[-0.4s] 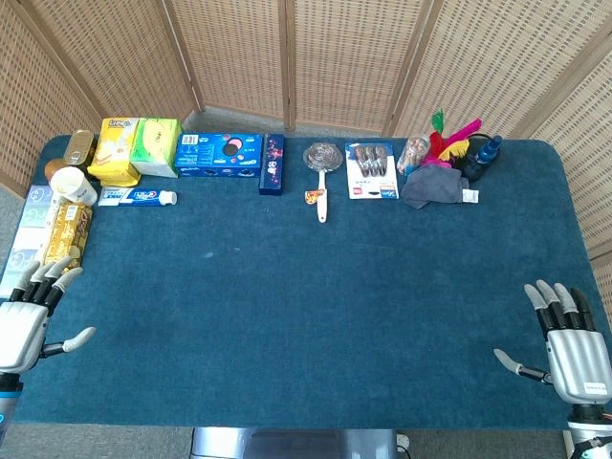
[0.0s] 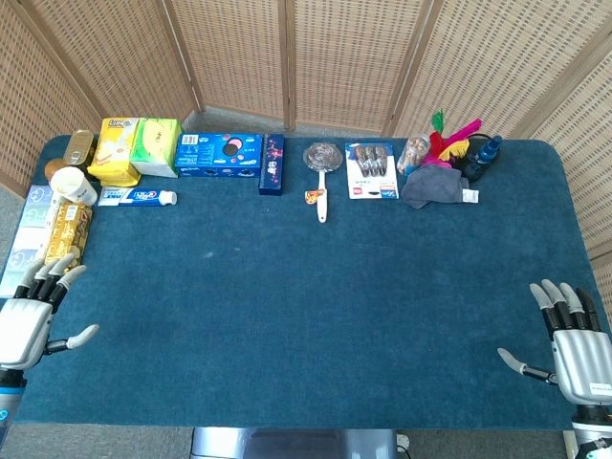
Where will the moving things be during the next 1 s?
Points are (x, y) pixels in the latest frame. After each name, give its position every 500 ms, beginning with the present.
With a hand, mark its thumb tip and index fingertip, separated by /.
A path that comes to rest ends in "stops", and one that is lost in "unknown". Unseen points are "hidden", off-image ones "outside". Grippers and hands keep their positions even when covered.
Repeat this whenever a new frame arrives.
left robot hand: (98, 326)/(86, 267) (125, 302)/(95, 269) (216, 309)/(208, 282)

